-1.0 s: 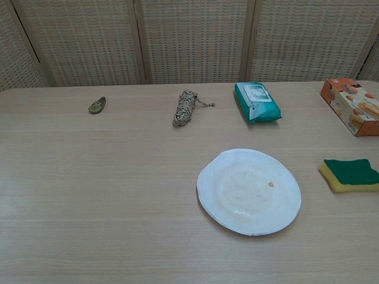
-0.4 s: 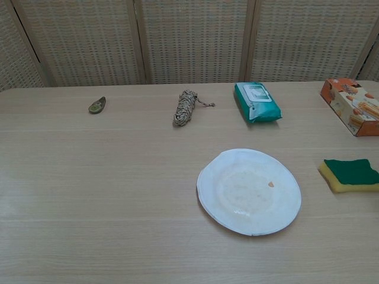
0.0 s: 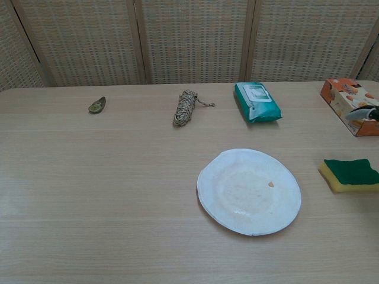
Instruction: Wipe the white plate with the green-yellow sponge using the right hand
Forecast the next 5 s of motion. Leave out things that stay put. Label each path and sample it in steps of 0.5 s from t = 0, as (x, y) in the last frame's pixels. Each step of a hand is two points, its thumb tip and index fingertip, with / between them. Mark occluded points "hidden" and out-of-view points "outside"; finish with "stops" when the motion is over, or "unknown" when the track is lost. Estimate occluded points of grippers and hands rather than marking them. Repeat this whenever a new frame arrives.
green-yellow sponge: (351, 176) (351, 176) (351, 176) (347, 171) (317, 149) (269, 155) (262, 174) (261, 184) (265, 188) (263, 181) (254, 160)
white paper plate: (249, 192) (249, 192) (249, 192) (249, 192) (249, 192) (249, 192) (249, 192) (250, 191) (256, 193) (253, 191) (253, 191)
right robot hand: (378, 166)/(346, 118) (375, 189)/(334, 142) (359, 193)/(324, 154) (340, 180)/(321, 155) (306, 154)/(293, 129) (259, 158)/(247, 132) (252, 177)/(241, 153) (251, 188)/(240, 164) (255, 194)/(243, 170) (250, 183)/(241, 163) (243, 163)/(233, 140)

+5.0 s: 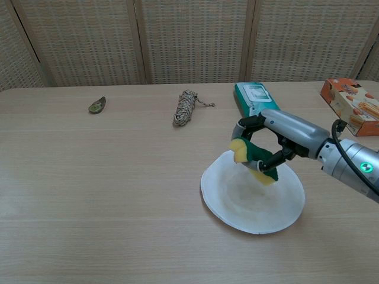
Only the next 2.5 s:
green-yellow sponge: (254, 160) (258, 179) (267, 188) (261, 168) (285, 121) (303, 143)
white paper plate: (253, 191) (253, 191) (264, 195) stops
right robot hand: (243, 163)/(233, 140) (247, 182)/(237, 160) (256, 192)/(245, 171) (249, 173)/(239, 151) (274, 127)/(264, 106) (306, 155)/(283, 112)

